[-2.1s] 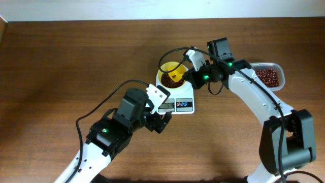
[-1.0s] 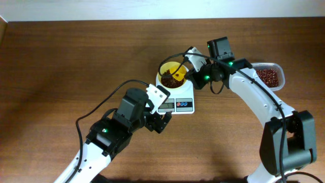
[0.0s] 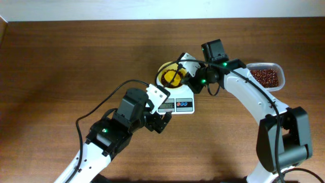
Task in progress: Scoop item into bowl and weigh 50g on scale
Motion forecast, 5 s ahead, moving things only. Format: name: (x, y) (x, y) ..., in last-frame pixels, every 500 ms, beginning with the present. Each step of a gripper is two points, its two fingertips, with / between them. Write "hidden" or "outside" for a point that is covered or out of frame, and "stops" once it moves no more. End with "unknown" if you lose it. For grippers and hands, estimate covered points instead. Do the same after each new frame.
yellow measuring scoop: (178, 78) (177, 79) (180, 75) (210, 69) (240, 62) (270, 58) (287, 61) (281, 62) hidden hidden (264, 87)
robot's right gripper: (182, 81)/(182, 81) (180, 82)/(181, 82) (184, 77)/(184, 77) (185, 73)/(185, 73) (211, 60)/(211, 60) (273, 64)/(273, 64) (284, 67)/(284, 67) (284, 73)/(284, 73) (284, 66)/(284, 66) (269, 75)/(269, 75) (262, 70)/(265, 86)

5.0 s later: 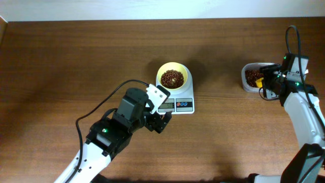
robot's left gripper: (149, 95)/(170, 113) (149, 95)/(170, 113) (149, 95)/(170, 113) (149, 95)/(170, 113) (148, 99)/(169, 116) (142, 115)/(161, 132) (142, 115)/(161, 132) (142, 115)/(161, 132) (145, 109)/(167, 121) (149, 116)/(172, 119) (148, 117)/(172, 121)
robot's right gripper: (262, 70)/(265, 86) (252, 83)/(267, 102) (266, 80)/(295, 83) stops

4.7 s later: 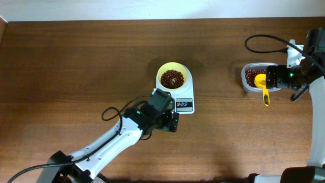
robot's left gripper: (152, 116)/(175, 121) (151, 114)/(175, 118) (154, 113)/(178, 117) (162, 104)/(184, 114) (122, 95)/(146, 105) (94, 99)/(123, 105) (92, 110)/(120, 113) stops
robot's right gripper: (267, 80)/(297, 81) (267, 80)/(297, 81) (267, 80)/(297, 81) (267, 80)/(297, 81) (267, 80)/(297, 81) (267, 80)/(297, 81) (267, 80)/(297, 81) (267, 80)/(297, 81) (267, 80)/(297, 81) (258, 58)/(287, 57) (238, 87)/(268, 82)

